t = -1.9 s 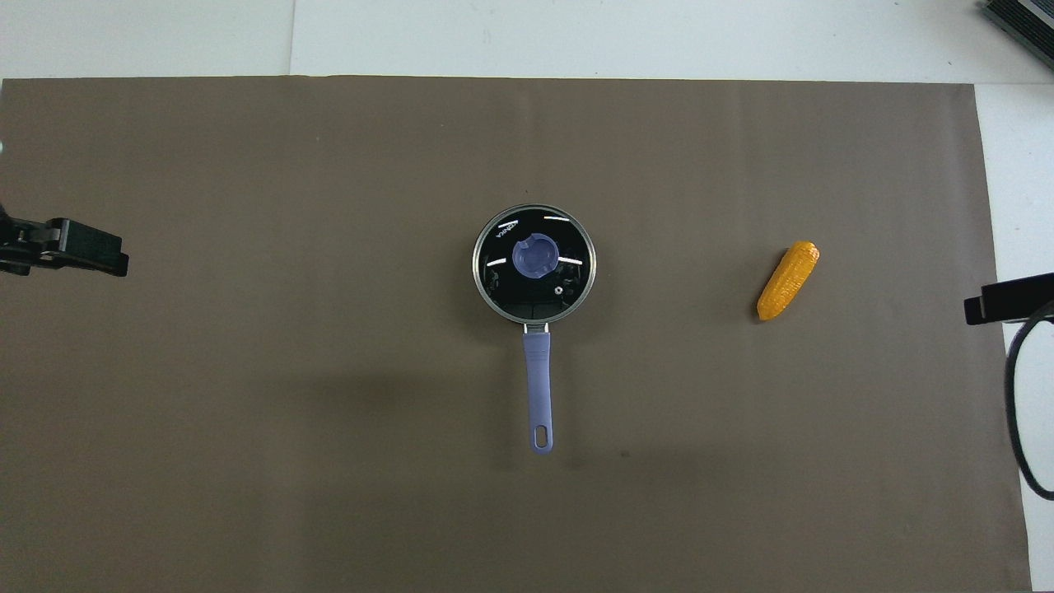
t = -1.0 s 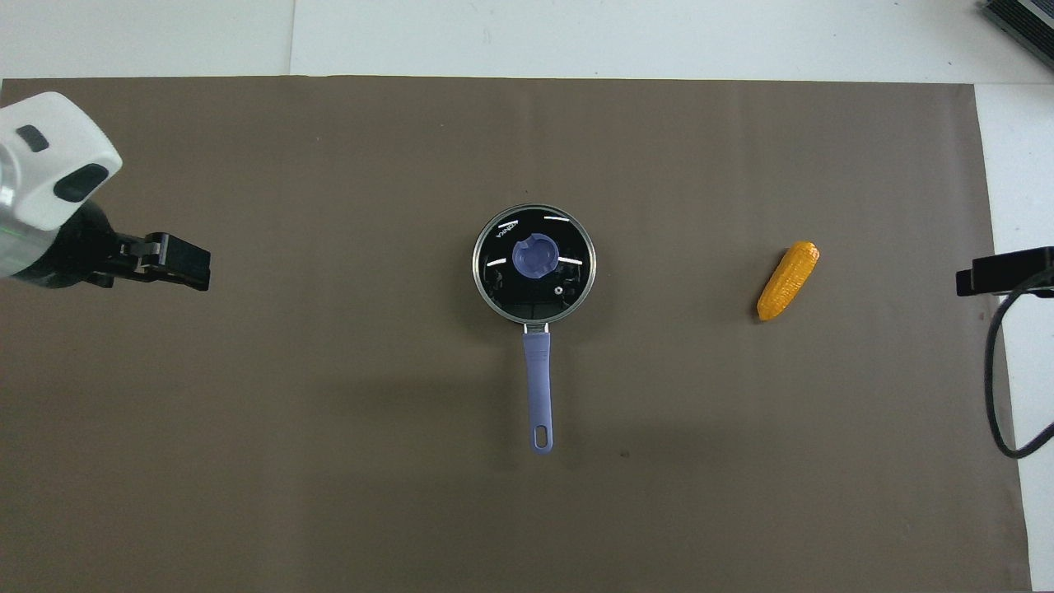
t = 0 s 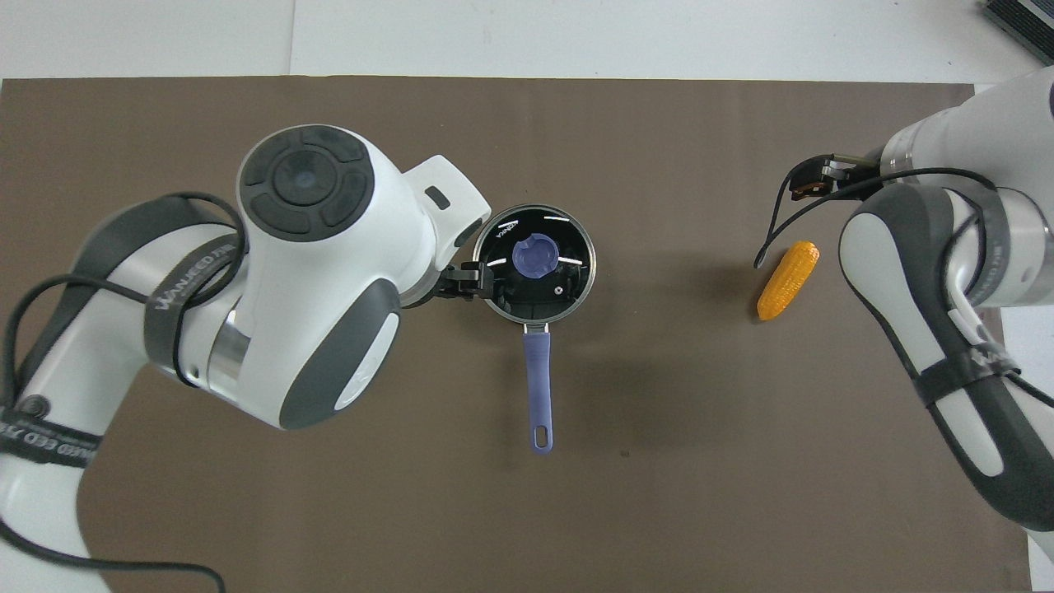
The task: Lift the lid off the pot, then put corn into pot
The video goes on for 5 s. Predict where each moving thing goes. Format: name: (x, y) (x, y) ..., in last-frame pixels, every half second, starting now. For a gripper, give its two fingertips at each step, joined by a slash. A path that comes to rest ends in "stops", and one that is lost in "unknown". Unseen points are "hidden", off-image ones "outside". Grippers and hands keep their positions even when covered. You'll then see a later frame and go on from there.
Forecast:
glass lid with blue knob: (534, 264) (534, 264) (534, 264) (534, 264) (534, 264) (532, 261) (498, 236) (397, 216) (290, 239) (195, 273) (196, 305)
yellow corn cob: (787, 280) (787, 280) (787, 280) (787, 280) (787, 280) (788, 280) (815, 257) (779, 244) (682, 237) (572, 236) hidden
robot's left gripper: (461, 289)/(384, 286) (532, 259)/(465, 259) (564, 258)/(499, 259) (563, 253)/(503, 257) (556, 257)/(509, 262) (555, 256)/(511, 264) (529, 227)/(482, 240) (409, 194)/(365, 215) (304, 224)/(259, 239) (204, 266)/(158, 274) (198, 300)/(157, 304)
robot's right gripper: (862, 209)/(797, 194) (834, 242)/(774, 226) (816, 279)/(760, 263) (818, 292)/(762, 275) (815, 290)/(762, 274) (795, 286)/(774, 280) (820, 258)/(796, 253) (792, 245)/(765, 242) (691, 246)/(663, 242) (587, 227)/(561, 221) (551, 240)/(527, 233)

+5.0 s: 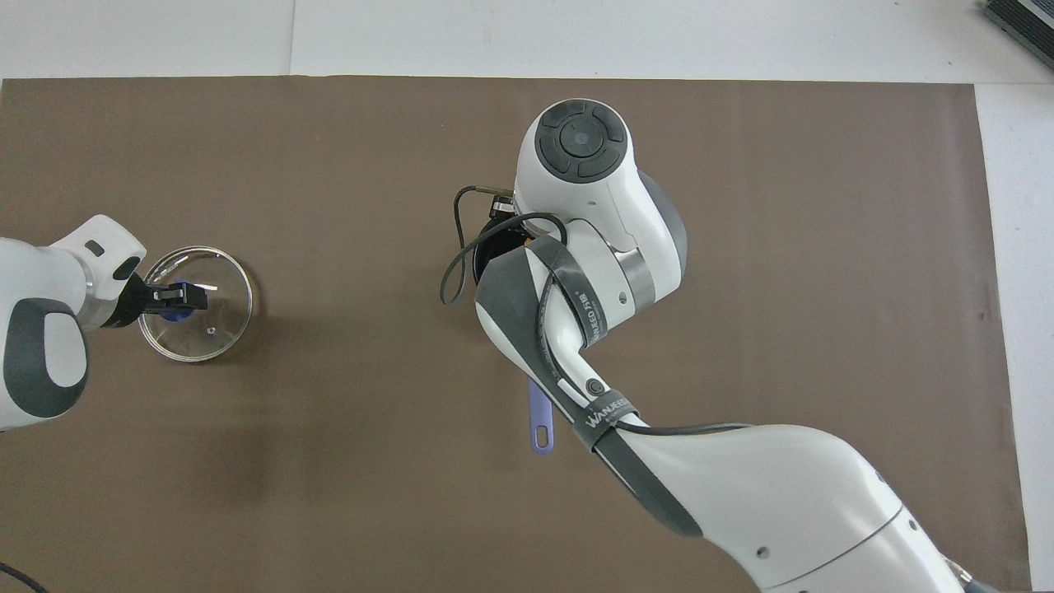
robot's left gripper: (198, 299)/(157, 304) (214, 303)/(154, 306) (184, 290)/(119, 292) (160, 276)/(83, 274) (154, 277)/(67, 273) (109, 292)/(14, 280) (101, 291)/(6, 281) (89, 291)/outside stops
robot's right gripper: (551, 239)/(527, 233) (539, 245)/(516, 238) (542, 258)/(519, 252) (543, 268)/(521, 262) (550, 271)/(516, 263) (587, 234)/(524, 217) (713, 181)/(639, 163) (885, 193)/(796, 181) (1013, 227)/(913, 220) outside/(954, 277) (1048, 293)/(945, 286)

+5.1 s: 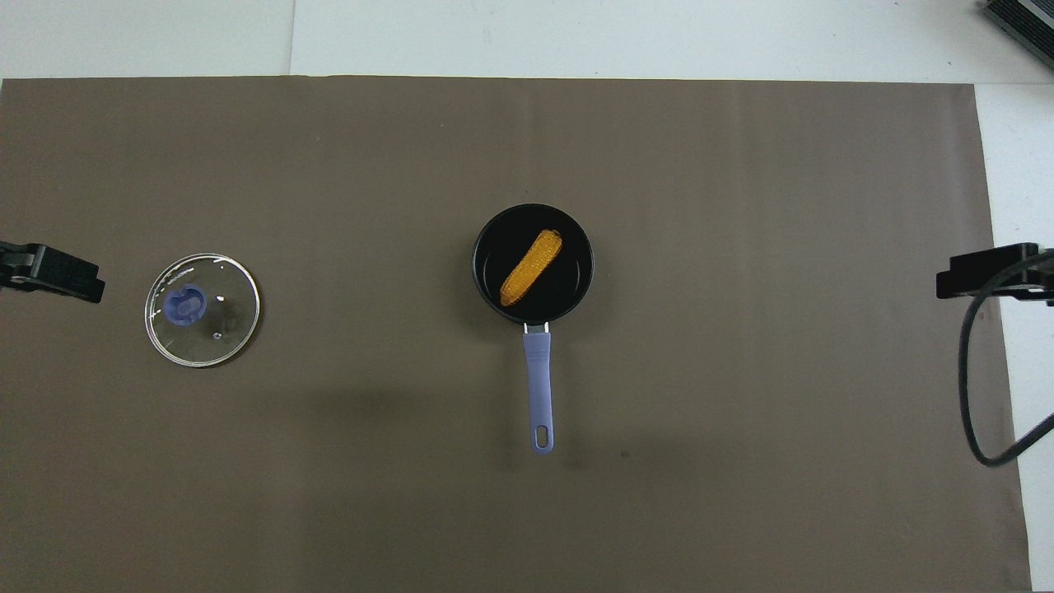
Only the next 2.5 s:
robot's right gripper: (1048, 293)/(945, 286) outside/(970, 284) outside/(987, 288) outside/(985, 290) stops

